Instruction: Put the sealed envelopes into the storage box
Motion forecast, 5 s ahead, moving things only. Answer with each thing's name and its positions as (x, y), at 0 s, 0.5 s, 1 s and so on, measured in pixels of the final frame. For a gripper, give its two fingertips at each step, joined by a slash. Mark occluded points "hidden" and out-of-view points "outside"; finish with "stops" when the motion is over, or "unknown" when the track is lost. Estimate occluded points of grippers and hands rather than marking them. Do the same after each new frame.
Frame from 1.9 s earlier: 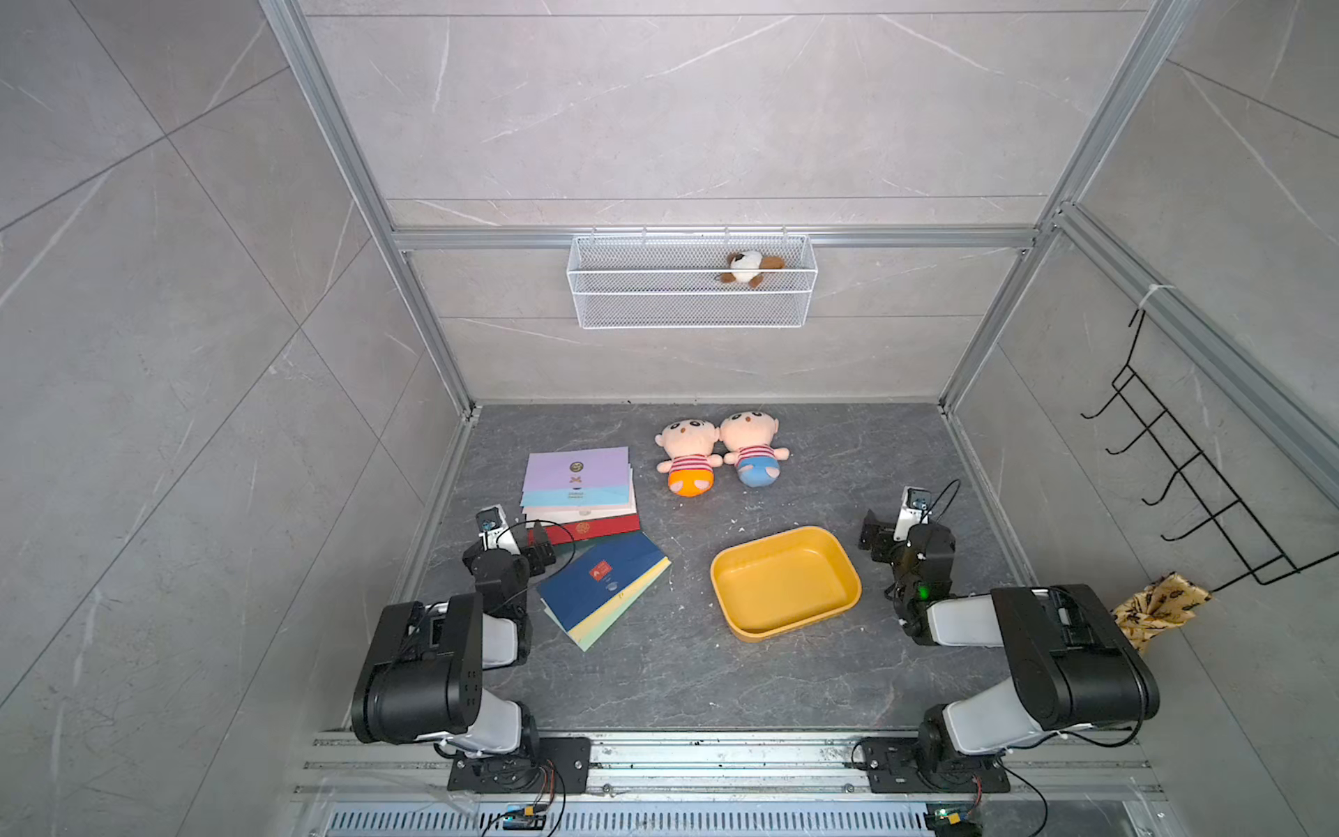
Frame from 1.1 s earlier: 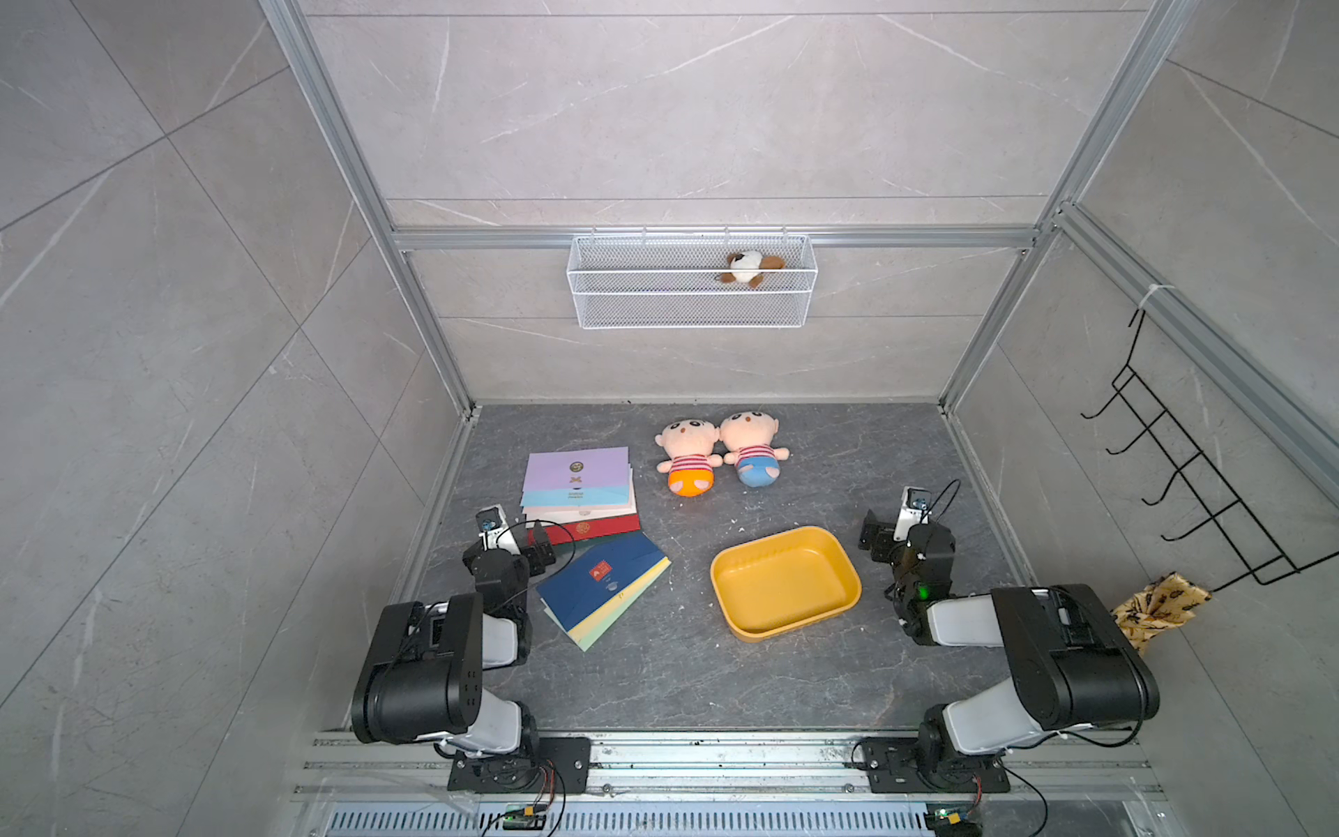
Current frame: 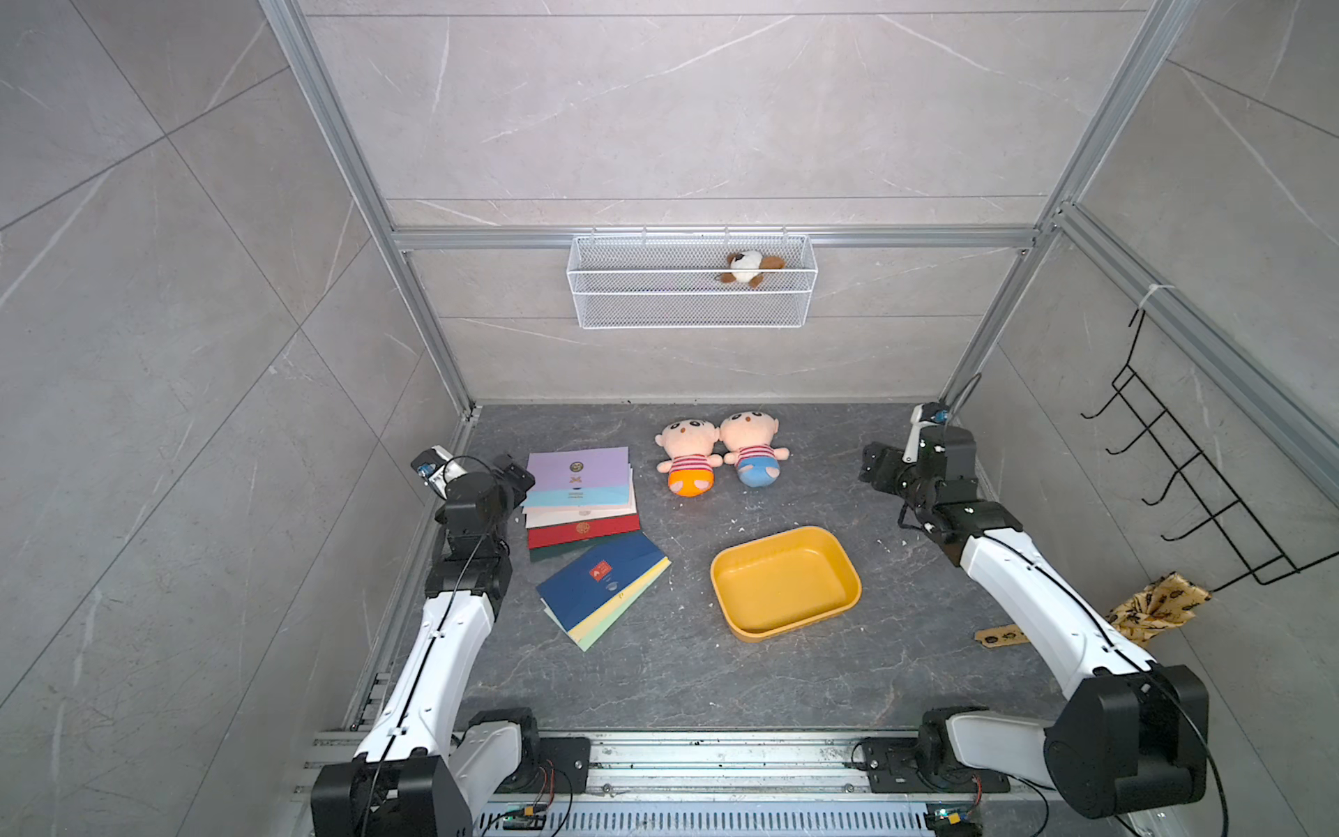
yellow storage box: (785, 582) (785, 582) (784, 566) (793, 546) stops
dark blue envelope: (600, 575) (600, 575) (600, 575) (600, 575) (600, 575) (607, 573) (650, 592) (649, 591) (649, 594) stops
tan envelope: (609, 586) (609, 586) (609, 586) (609, 586) (609, 586) (613, 584) (654, 598) stops
light green envelope: (609, 590) (609, 590) (609, 590) (609, 590) (609, 590) (613, 588) (654, 601) stops
robot's left gripper: (465, 492)/(502, 457) (506, 527)/(543, 499) (515, 549)/(549, 523) (515, 549)/(549, 523) (560, 562)/(591, 541) (606, 565)/(633, 551) (659, 582)/(690, 570) (607, 572)/(638, 555) (609, 590)/(636, 576) (611, 600)/(635, 586) (614, 600)/(635, 588)
robot's right gripper: (866, 450)/(911, 462) (813, 549)/(855, 550) (822, 555)/(841, 555) (853, 545)/(857, 545) (848, 527)/(875, 531) (821, 557)/(848, 559) (792, 574)/(819, 574) (661, 615)/(690, 612) (654, 588)/(683, 593) (662, 591)/(690, 598) (665, 594)/(693, 602)

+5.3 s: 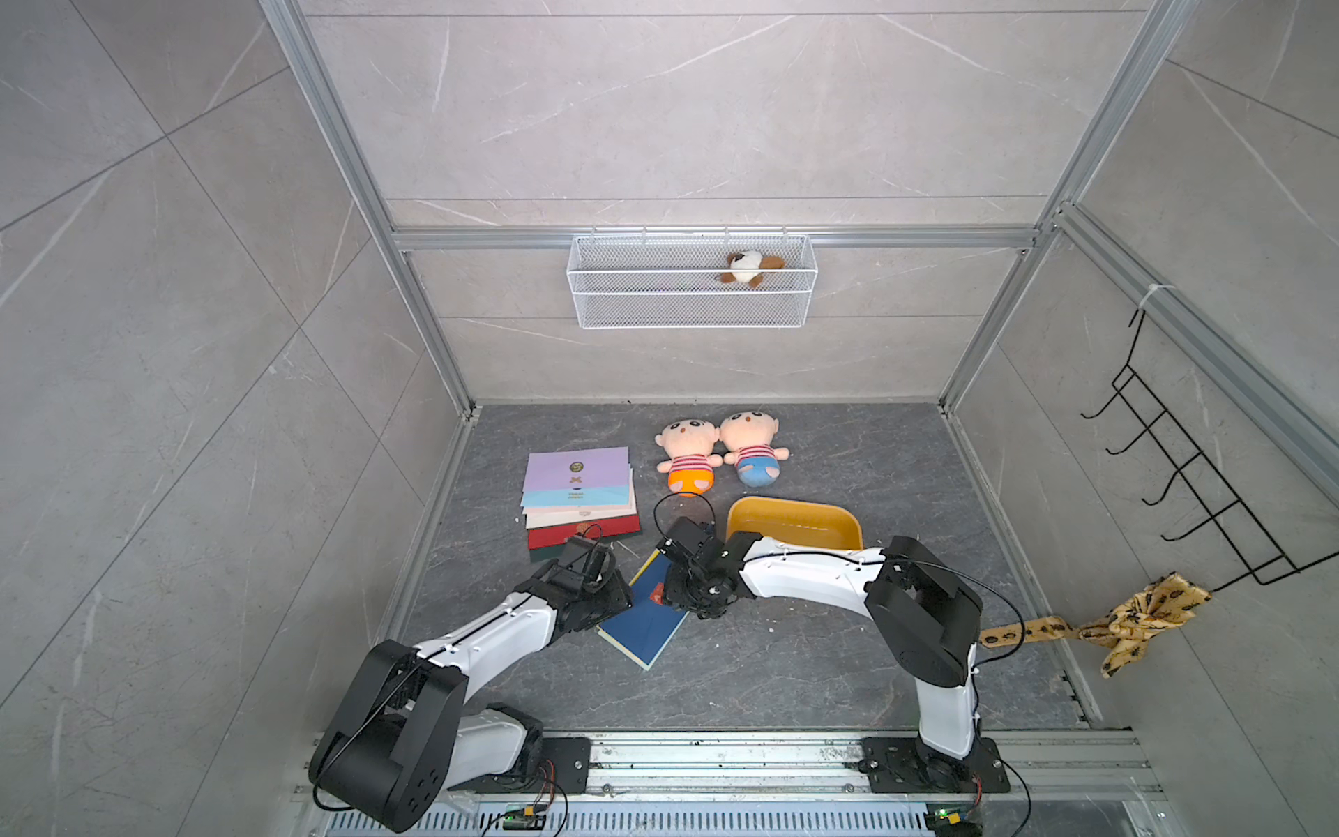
dark blue envelope: (655, 603) (652, 602) (647, 596) (641, 588) (636, 584) (688, 511) (749, 490) (789, 506) (790, 518) stops
robot's right gripper: (666, 596)/(694, 604) (666, 602)/(694, 611) (655, 594)/(681, 603) (652, 586)/(662, 590) (648, 581)/(649, 582) (689, 519)/(690, 519) (773, 472)/(774, 471) (800, 499)/(800, 498) (793, 508)/(793, 507) (799, 513)/(799, 512) (802, 520)/(802, 519)

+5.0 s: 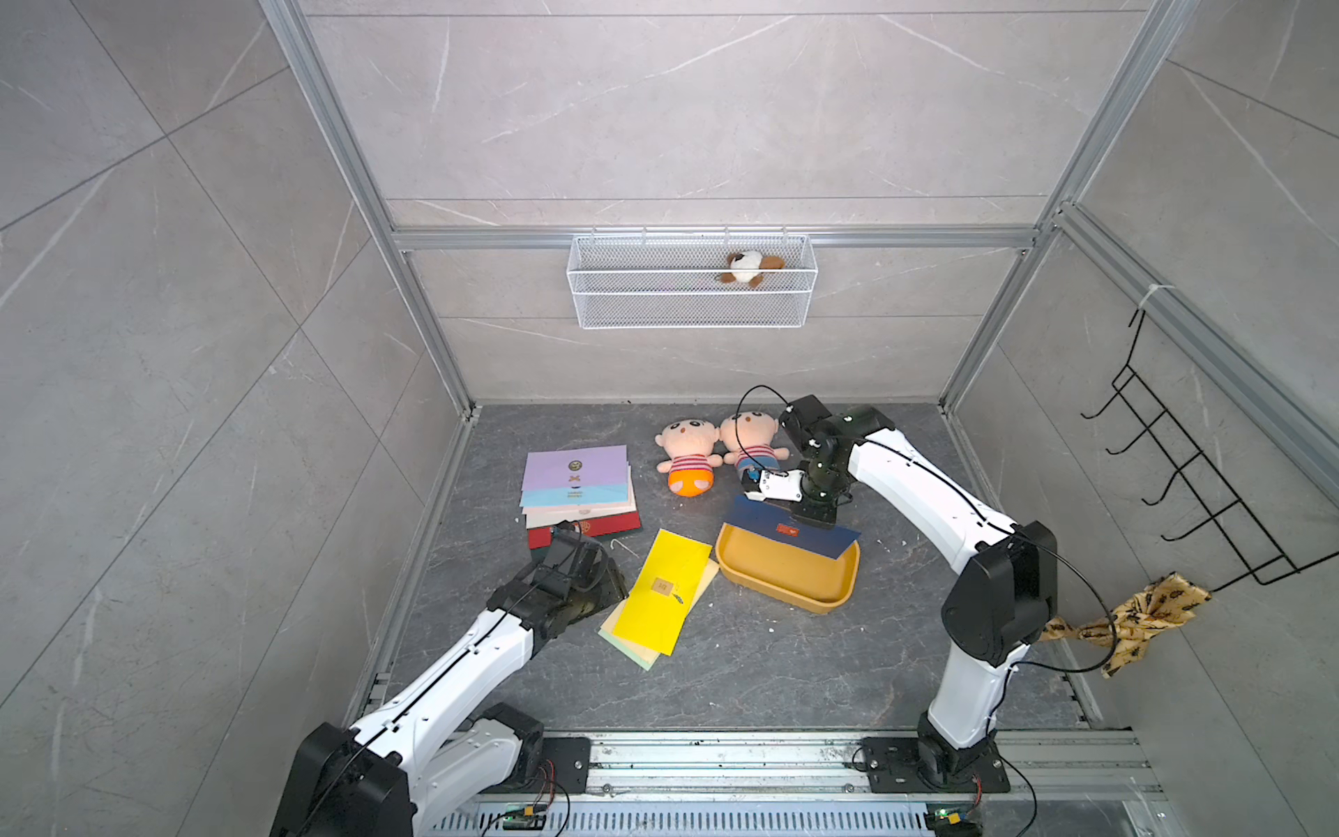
robot's left gripper: (598, 589)/(625, 575) (598, 590)/(626, 575) (598, 590)/(626, 575) (599, 590)/(627, 576) (600, 591)/(628, 576) (619, 570)/(647, 558) (629, 580)/(647, 573) (633, 580)/(647, 574) (631, 587)/(641, 583) (642, 585)/(643, 584) (649, 587)/(650, 587)
robot's right gripper: (802, 520)/(802, 519) (808, 521)/(808, 520) (805, 526)/(805, 525) (798, 526)/(802, 513) (792, 499)/(801, 481) (715, 560)/(738, 555) (655, 616)/(679, 616) (656, 620)/(679, 624) (663, 618)/(687, 623) (668, 625)/(693, 630) (658, 626)/(682, 632)

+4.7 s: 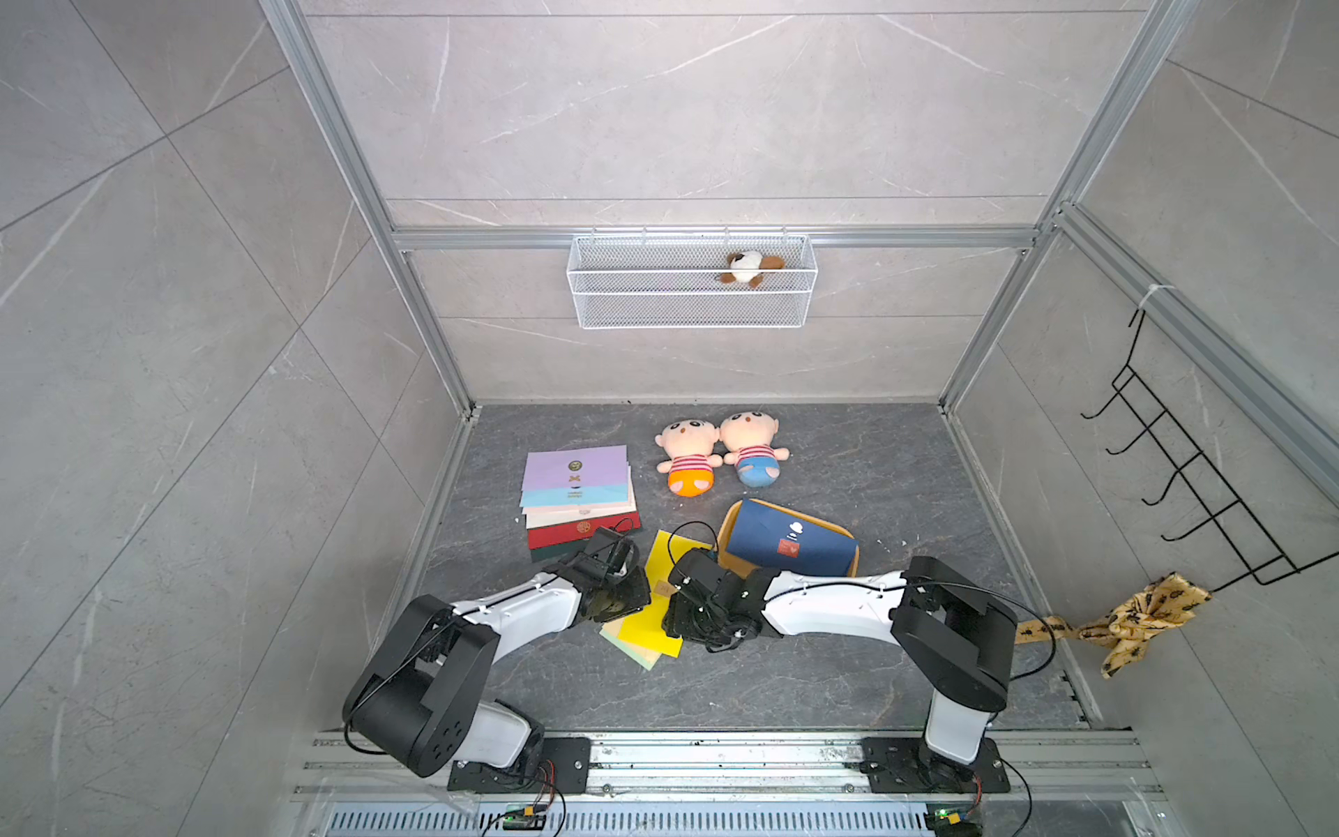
bright yellow envelope: (665, 594) (662, 588) (658, 581) (660, 585) (656, 583) (647, 565) (683, 498) (761, 502) (789, 528) (793, 545) (789, 551)
robot's left gripper: (647, 593)/(647, 592) (648, 586)/(649, 586) (646, 585)/(646, 584) (643, 589)/(644, 589) (640, 593)/(642, 592) (620, 597)/(642, 587) (598, 587)/(625, 573) stops
robot's right gripper: (663, 625)/(688, 631) (654, 624)/(677, 630) (647, 606)/(668, 613) (655, 609)/(672, 621) (658, 606)/(663, 611) (656, 593)/(656, 593) (677, 528)/(678, 527) (795, 512)/(796, 511) (820, 534)/(820, 534) (822, 547)/(822, 546) (815, 552)/(820, 541)

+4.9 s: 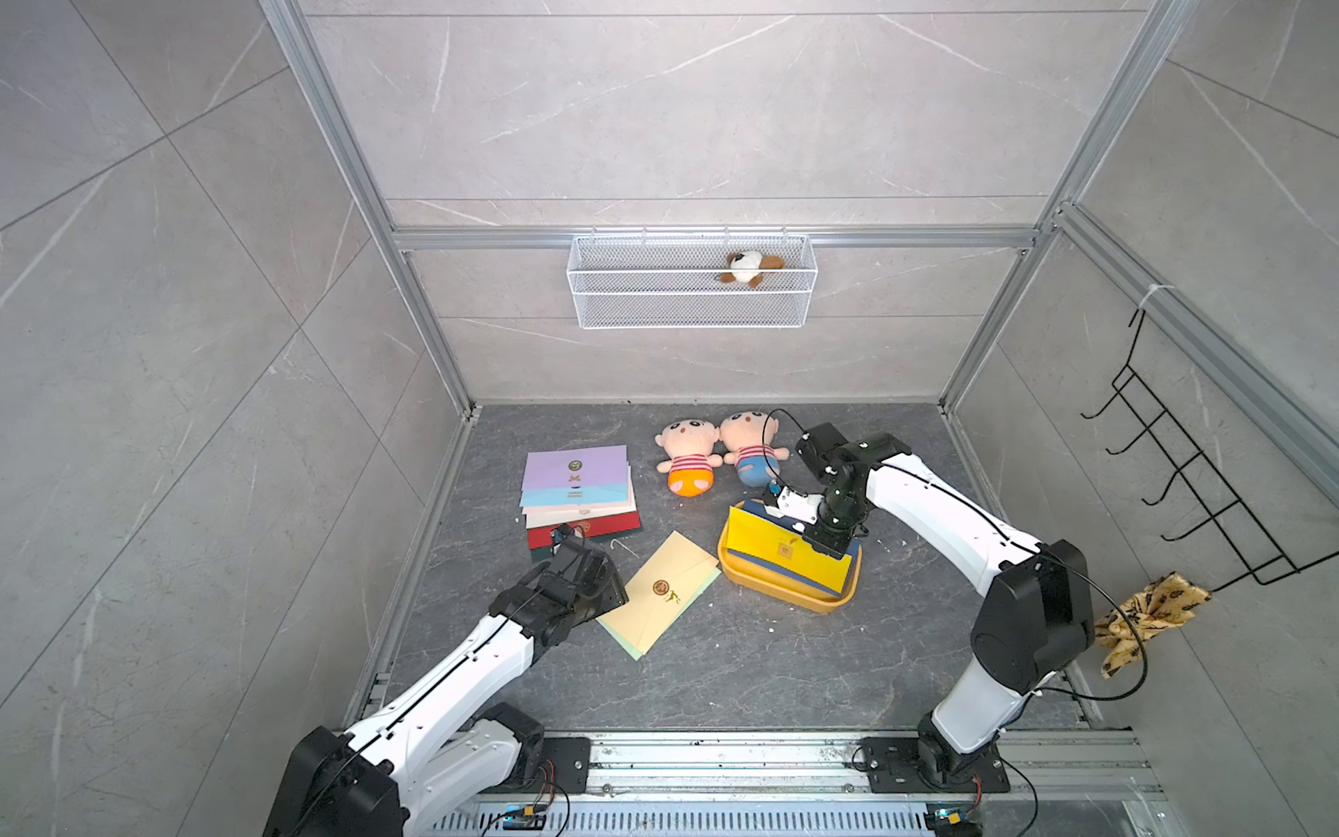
tan envelope: (657, 594) (657, 594) (657, 594) (654, 595) (648, 595) (642, 596) (634, 589) (629, 586) (636, 544) (737, 500) (773, 511)
robot's left gripper: (595, 592)/(623, 578) (601, 590)/(630, 577) (624, 562)/(646, 553) (625, 573)/(644, 565) (622, 579)/(640, 572) (614, 592)/(632, 583) (609, 600)/(627, 590) (609, 600)/(627, 590) (596, 601)/(621, 586) (591, 586)/(617, 570) (591, 587)/(617, 572)
robot's right gripper: (818, 550)/(819, 548) (804, 516)/(823, 502) (703, 598)/(723, 599) (660, 598)/(679, 605) (673, 590)/(692, 598) (660, 589)/(678, 597) (644, 587)/(661, 594) (630, 582)/(637, 585) (637, 561)/(638, 561) (757, 485)/(758, 484) (793, 520)/(793, 519)

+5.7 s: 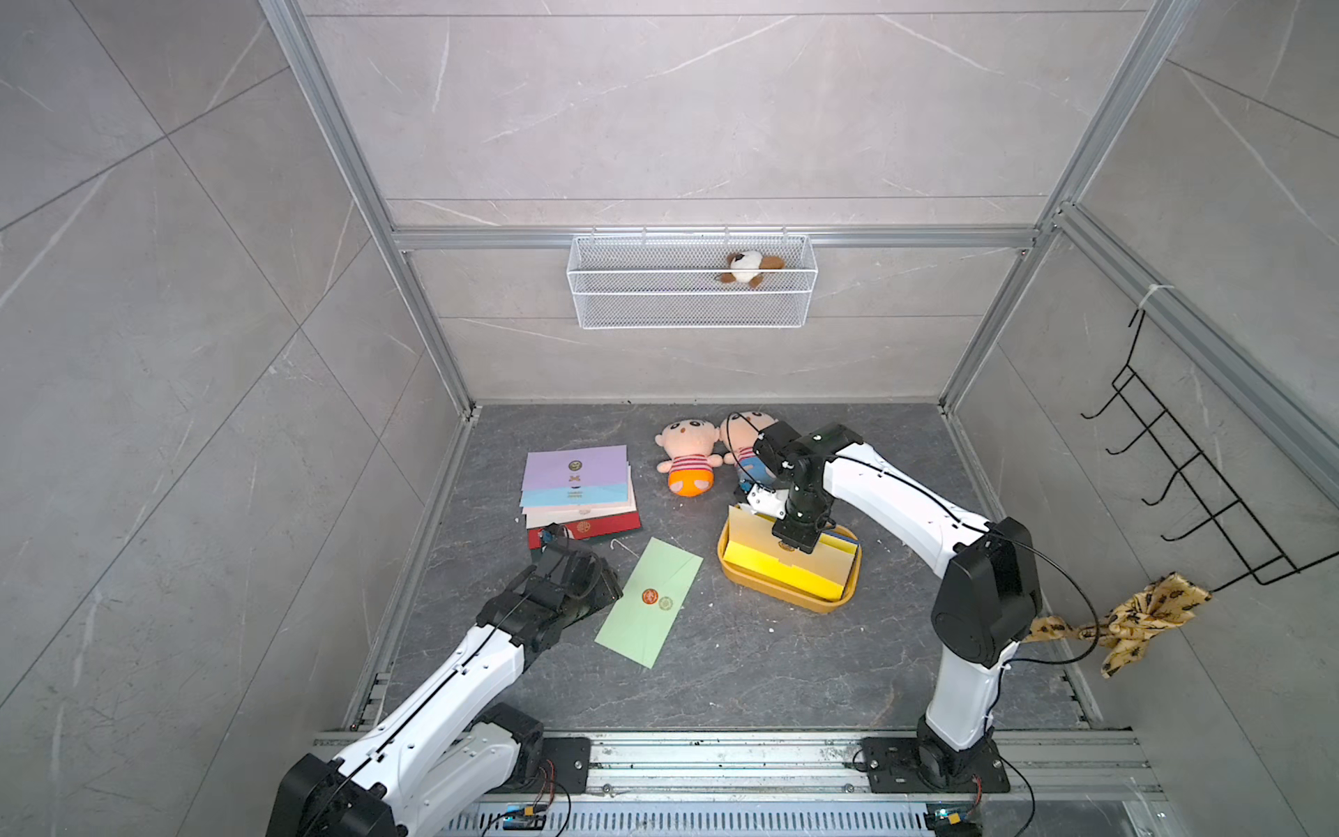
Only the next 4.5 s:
robot's left gripper: (592, 588)/(618, 573) (593, 588)/(619, 573) (603, 590)/(629, 577) (613, 591)/(634, 581) (612, 600)/(631, 590) (609, 610)/(627, 599) (614, 616)/(632, 605) (627, 628)/(645, 617) (643, 625)/(662, 615) (633, 603)/(656, 593)
robot's right gripper: (798, 543)/(798, 542) (791, 538)/(800, 522) (769, 550)/(787, 547) (683, 618)/(701, 622) (654, 608)/(670, 618) (637, 598)/(653, 609) (653, 578)/(671, 585) (663, 570)/(682, 575) (620, 556)/(637, 557) (619, 503)/(638, 504)

